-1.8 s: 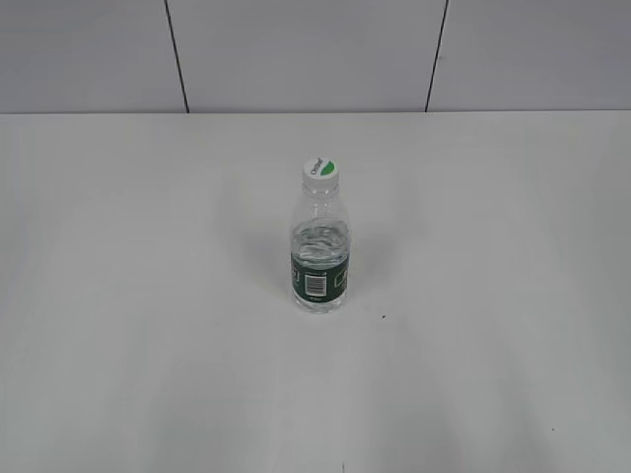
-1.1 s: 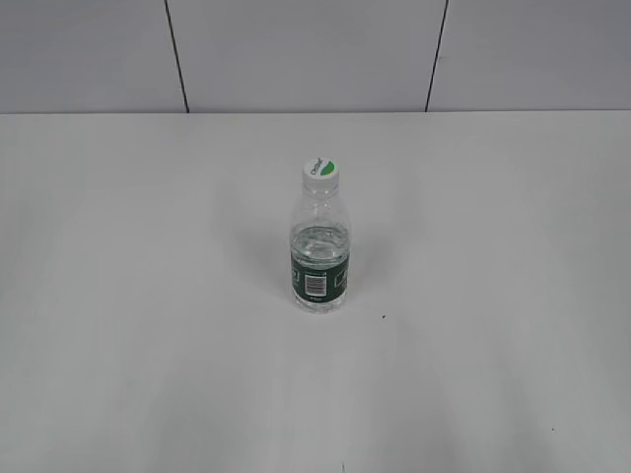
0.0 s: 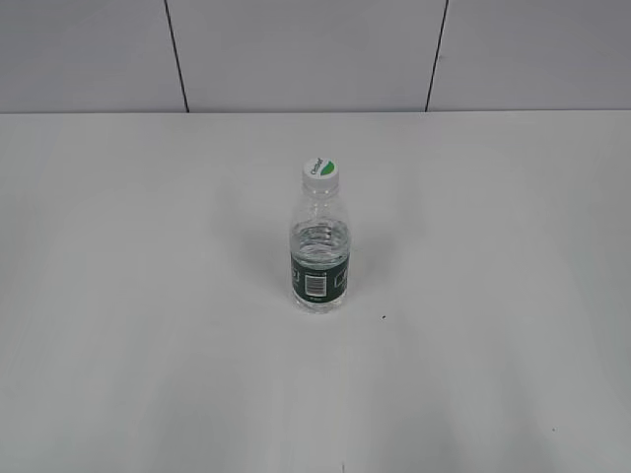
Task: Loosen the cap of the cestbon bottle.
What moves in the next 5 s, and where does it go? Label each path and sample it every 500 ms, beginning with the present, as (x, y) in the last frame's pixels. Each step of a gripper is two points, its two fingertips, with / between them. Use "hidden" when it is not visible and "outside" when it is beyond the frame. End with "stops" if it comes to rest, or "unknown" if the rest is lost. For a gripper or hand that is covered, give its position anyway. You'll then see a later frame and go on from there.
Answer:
robot's left gripper: outside outside outside outside outside outside (9, 136)/(51, 147) (111, 160)/(141, 173) (197, 196)/(219, 225) (213, 210)/(233, 248) (239, 217)/(252, 256)

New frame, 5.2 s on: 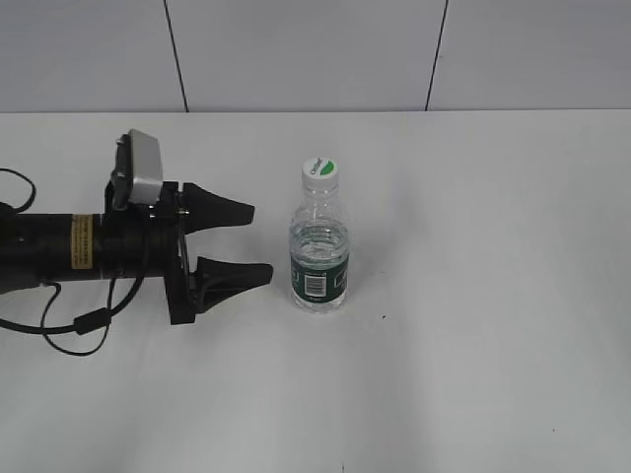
robot's left gripper: (258, 224)/(269, 265) (298, 238)/(307, 279) (325, 240)/(334, 281) (331, 255)/(340, 293) (331, 250)/(341, 278) (331, 249)/(341, 277) (332, 249)/(341, 277) (332, 249)/(341, 277) (334, 255)/(342, 284) stops
robot's right gripper: outside outside outside outside outside outside outside outside (581, 100)/(623, 91) (414, 110)/(451, 95) (347, 122)/(383, 106)

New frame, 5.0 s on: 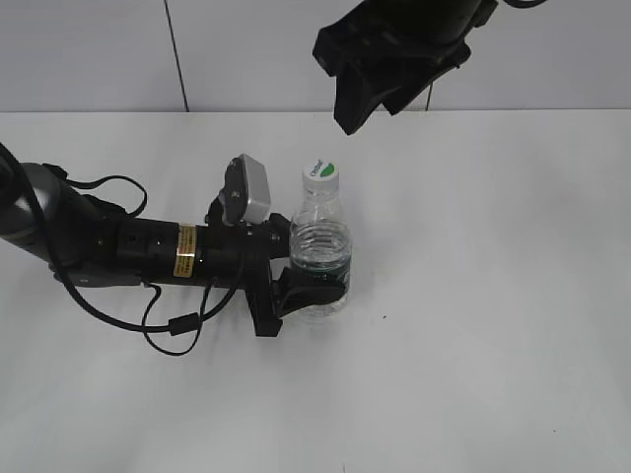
white and green bottle cap: (320, 174) (320, 174) (320, 174) (320, 174) (320, 174) (320, 175) (319, 176) (315, 176) (304, 174) (314, 174) (320, 174)
robot's right gripper: (347, 122)/(383, 106) (316, 128)/(351, 110) (307, 149)/(340, 126) (305, 180)/(336, 158) (305, 189)/(336, 167) (304, 195)/(335, 173) (313, 194)/(330, 173) (334, 189)/(317, 164) (322, 179)/(296, 158) (329, 182)/(302, 162) (338, 180)/(309, 162)

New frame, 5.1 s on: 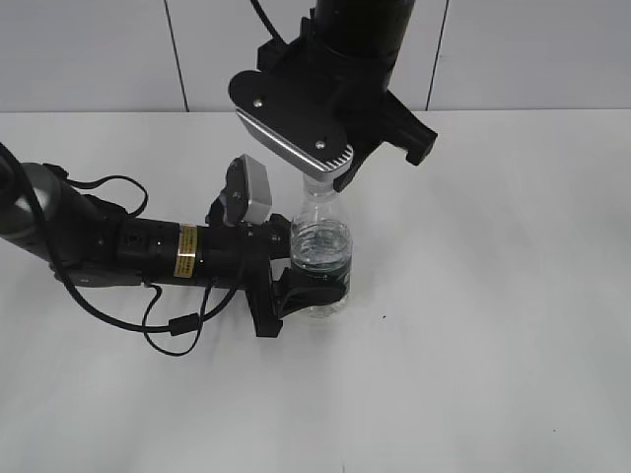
clear water bottle with green label: (320, 248) (322, 247) (320, 247) (320, 247) (320, 247) (320, 247) (320, 246) (315, 224) (312, 214) (313, 220) (313, 220)
white and green bottle cap: (320, 174) (324, 165) (320, 152) (321, 148) (373, 133) (446, 126) (489, 224) (466, 241) (462, 247) (461, 250) (456, 259)
robot's left gripper: (334, 256)/(342, 286) (334, 255)/(342, 284) (333, 256)/(342, 285) (333, 256)/(342, 285) (333, 256)/(342, 285) (333, 256)/(342, 285) (333, 255)/(342, 284) (327, 234)/(340, 259) (324, 221)/(337, 246) (324, 229)/(338, 254) (324, 229)/(338, 254)
robot's right gripper: (338, 180)/(309, 163) (344, 171)/(315, 155) (340, 161)/(314, 139) (318, 165)/(329, 140) (350, 145)/(371, 129) (441, 135)/(464, 126) (473, 243)/(496, 237) (454, 248)/(476, 242) (450, 258)/(471, 251) (450, 259)/(470, 251) (442, 265)/(478, 249)

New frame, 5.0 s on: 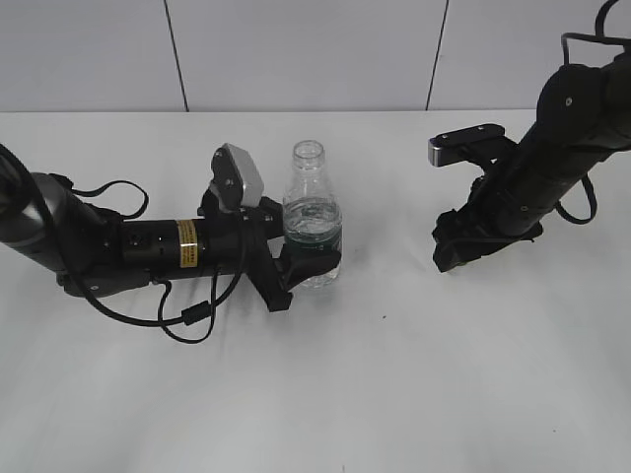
robot's left gripper: (324, 229)/(338, 254) (320, 218)/(339, 254) (286, 238)/(295, 276) (199, 170)/(218, 209) outside/(42, 173) outside/(46, 217) outside/(26, 249) outside outside outside outside
robot's right gripper: (442, 265)/(478, 249) (441, 267)/(477, 252) (443, 245)/(481, 229) (451, 202)/(491, 186) (466, 134)/(507, 111) (529, 114)/(579, 95) (603, 140)/outside outside outside outside outside

